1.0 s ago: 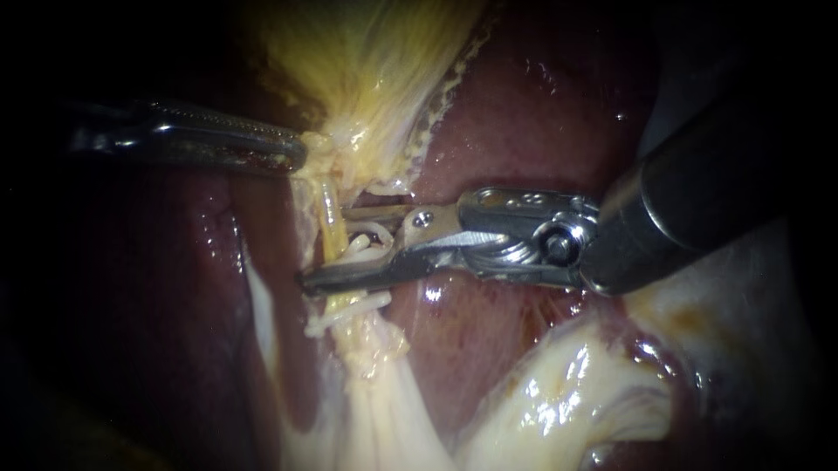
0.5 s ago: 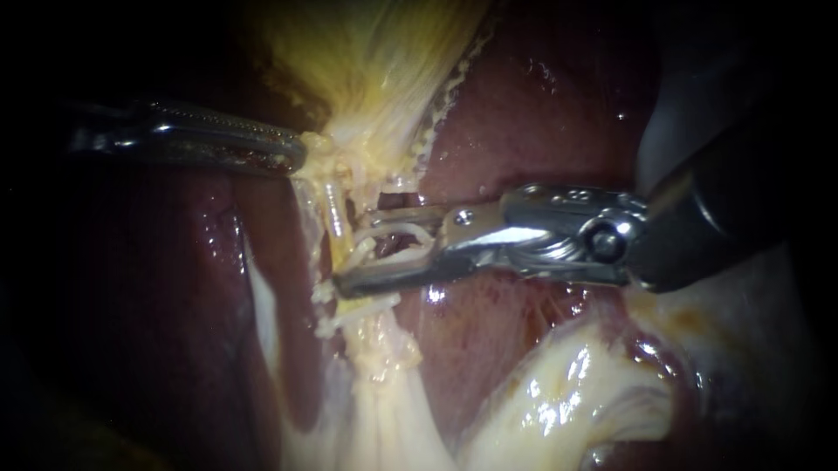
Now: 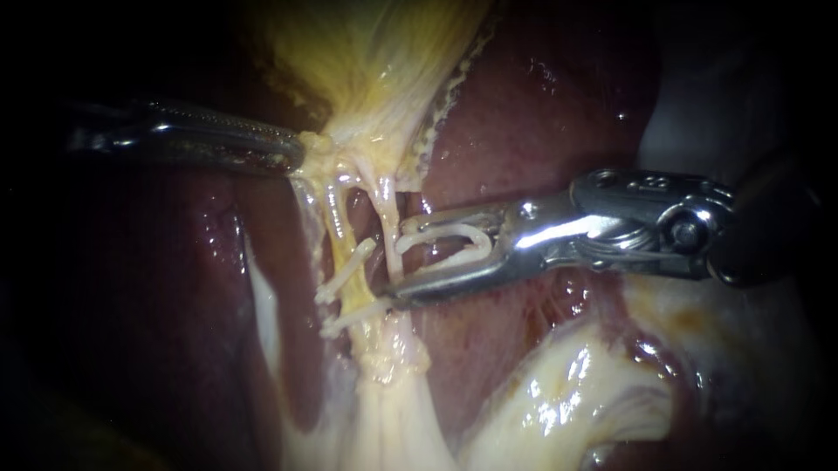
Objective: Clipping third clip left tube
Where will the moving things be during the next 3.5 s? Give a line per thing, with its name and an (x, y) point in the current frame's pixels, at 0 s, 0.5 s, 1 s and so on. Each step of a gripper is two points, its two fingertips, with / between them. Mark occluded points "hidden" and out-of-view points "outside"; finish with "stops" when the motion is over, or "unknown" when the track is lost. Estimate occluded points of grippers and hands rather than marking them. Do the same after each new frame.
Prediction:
white surgical clip: (440, 255) (416, 253) (392, 250) (369, 248) (347, 239) (330, 219) (317, 213) (309, 213)
right gripper: (397, 228)/(386, 300) (375, 227)/(365, 294) (354, 227)/(343, 288) (332, 226)/(321, 282) (308, 217)/(298, 270) (285, 196)/(279, 248) (270, 196)/(265, 238) (259, 208)/(253, 229)

